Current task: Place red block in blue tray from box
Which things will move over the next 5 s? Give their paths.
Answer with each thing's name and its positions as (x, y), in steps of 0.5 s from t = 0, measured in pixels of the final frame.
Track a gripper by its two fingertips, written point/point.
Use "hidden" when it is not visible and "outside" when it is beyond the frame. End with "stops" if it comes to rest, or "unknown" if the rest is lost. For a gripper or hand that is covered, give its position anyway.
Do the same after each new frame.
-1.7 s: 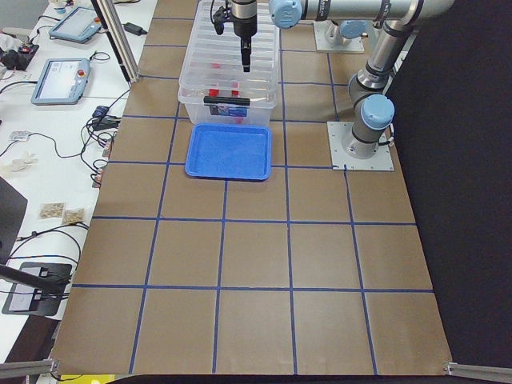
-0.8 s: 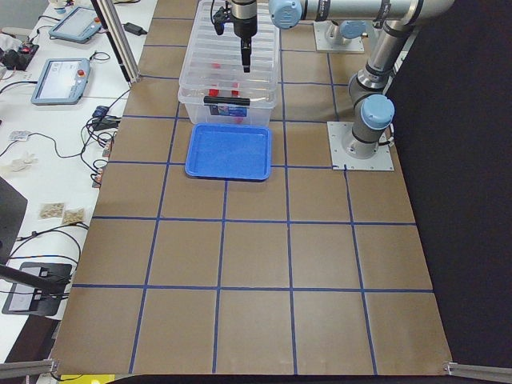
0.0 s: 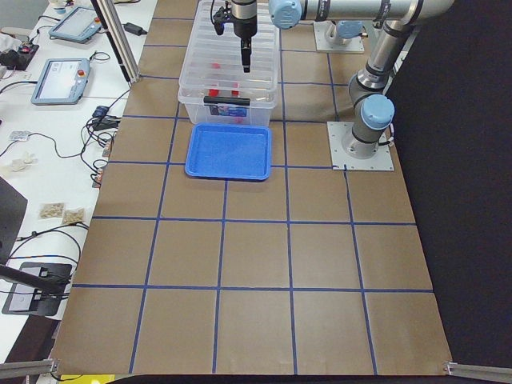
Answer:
clear plastic box lid: (233, 43) (233, 41) (233, 39) (234, 36) (234, 33) (234, 30) (235, 27) (235, 24) (236, 22) stops
robot's left gripper: (247, 73)/(248, 57) (248, 74)/(248, 58) (248, 74)/(248, 58) (248, 75)/(248, 59) (247, 75)/(248, 59) (246, 76)/(246, 60) (243, 77)/(243, 62) (241, 79)/(241, 63) (236, 81)/(237, 66) (232, 84)/(234, 69) (233, 94)/(235, 79)
robot's right gripper: (236, 0)/outside (240, 5)/outside (242, 7)/outside (242, 3)/outside (241, 0)/outside outside outside outside stops

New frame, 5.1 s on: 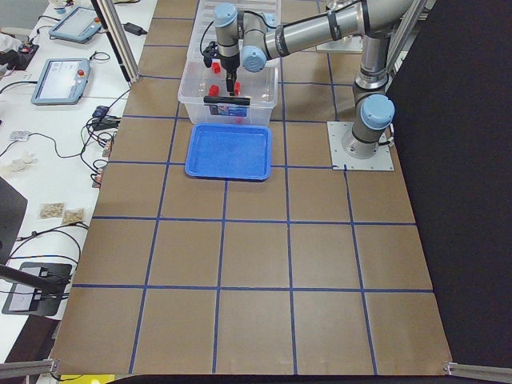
red block: hidden hidden hidden hidden hidden hidden hidden hidden hidden (228, 74) (228, 86)
robot's left gripper: (233, 96)/(235, 81) (233, 102)/(235, 87) (231, 105)/(234, 90) (231, 107)/(233, 93) (231, 109)/(233, 95) (231, 110)/(233, 98) (233, 108)/(233, 104) (231, 105)/(232, 101) (232, 96)/(233, 92) (232, 78)/(233, 74) (227, 85)/(227, 80)

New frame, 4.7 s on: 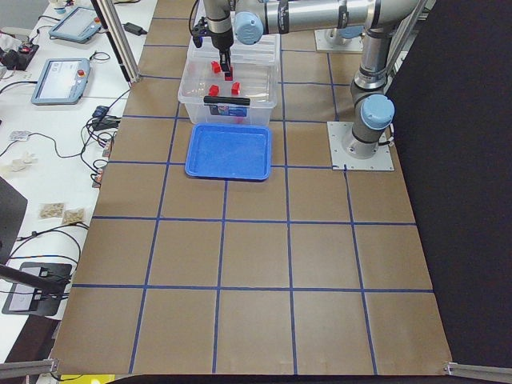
red block: (228, 74) (228, 95) (229, 115) (229, 135) (230, 142) (231, 148) (231, 152) stops
robot's left gripper: (229, 77)/(229, 72) (226, 97)/(226, 92) (230, 123)/(230, 118) (230, 138)/(230, 132) (231, 147)/(231, 142) (231, 153)/(232, 147) (232, 156)/(232, 149) (228, 156)/(229, 143) (221, 143)/(224, 124) (222, 111)/(225, 94) (230, 84)/(233, 68)

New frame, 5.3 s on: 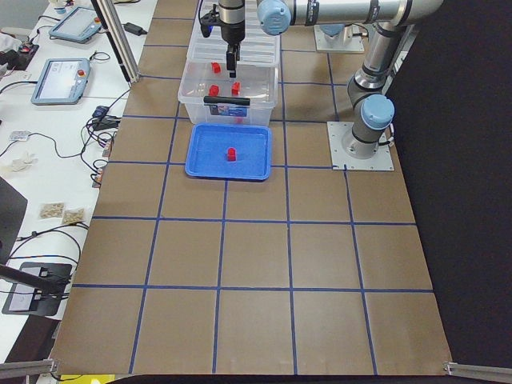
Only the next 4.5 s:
clear plastic box lid: (237, 20) (236, 26) (235, 31) (234, 36) (234, 40) (233, 43) (233, 45) stops
robot's left gripper: (234, 78)/(237, 63) (240, 75)/(244, 60) (244, 76)/(247, 60) stops
robot's right gripper: outside outside outside outside (242, 5)/outside (241, 7)/outside (240, 7)/outside outside outside outside

